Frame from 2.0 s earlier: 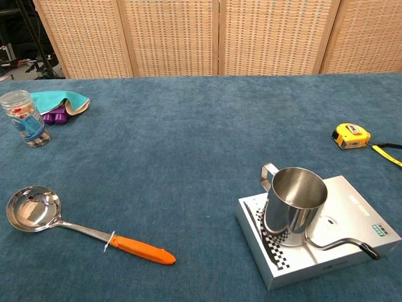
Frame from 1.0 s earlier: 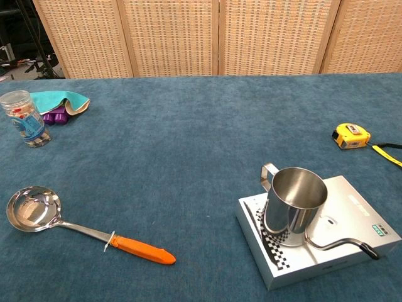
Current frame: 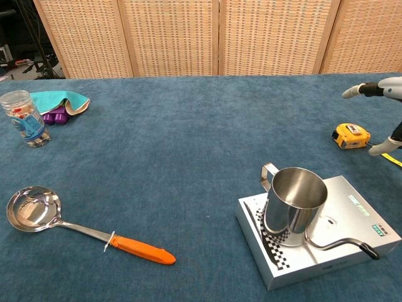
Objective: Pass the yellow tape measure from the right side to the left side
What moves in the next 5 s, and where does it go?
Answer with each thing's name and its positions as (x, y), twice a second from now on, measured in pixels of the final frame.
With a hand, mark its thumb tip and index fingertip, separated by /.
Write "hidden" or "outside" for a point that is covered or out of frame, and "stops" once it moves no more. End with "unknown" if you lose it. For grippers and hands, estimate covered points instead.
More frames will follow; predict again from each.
yellow tape measure: (351, 136) (351, 136) (351, 136) (352, 137) (354, 139) (354, 138) (327, 131) (261, 107) (205, 118) (184, 127) (191, 144)
right robot hand: (371, 152)/(344, 96) (357, 147)/(335, 100) (356, 152)/(336, 108) (356, 156)/(339, 117) (358, 157)/(349, 127) (357, 153)/(350, 126) (332, 146)/(323, 117) (266, 121)/(257, 93) (212, 132)/(202, 103) (191, 141)/(181, 112) (204, 143)/(184, 107)

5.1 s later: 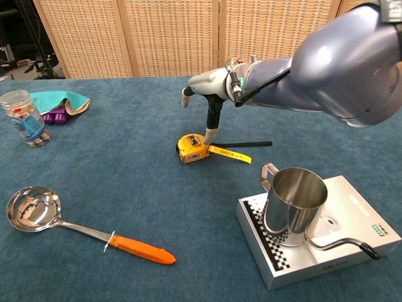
left robot hand: outside outside outside outside (38, 129)/(62, 65) (122, 142)/(142, 91) (148, 150)/(161, 103) (155, 157)/(166, 111) (171, 156)/(177, 111) (198, 157)/(201, 111) (193, 162)/(199, 119)
right robot hand: (207, 143)/(185, 106) (274, 125)/(248, 80) (374, 122)/(349, 64) outside outside outside outside outside outside outside outside

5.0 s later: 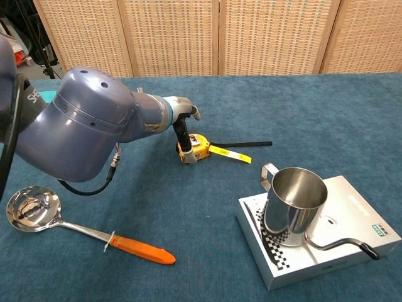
yellow tape measure: (193, 148) (194, 147) (192, 147) (186, 140) (186, 125) (165, 90) (111, 39) (59, 0) hidden hidden hidden
left robot hand: (193, 162)/(199, 119) (196, 158)/(202, 125) (190, 160)/(197, 133) (183, 154)/(191, 127) (183, 140)/(190, 112) (161, 104)/(169, 75) (106, 53)/(114, 29) (51, 10)/(59, 0) outside outside outside

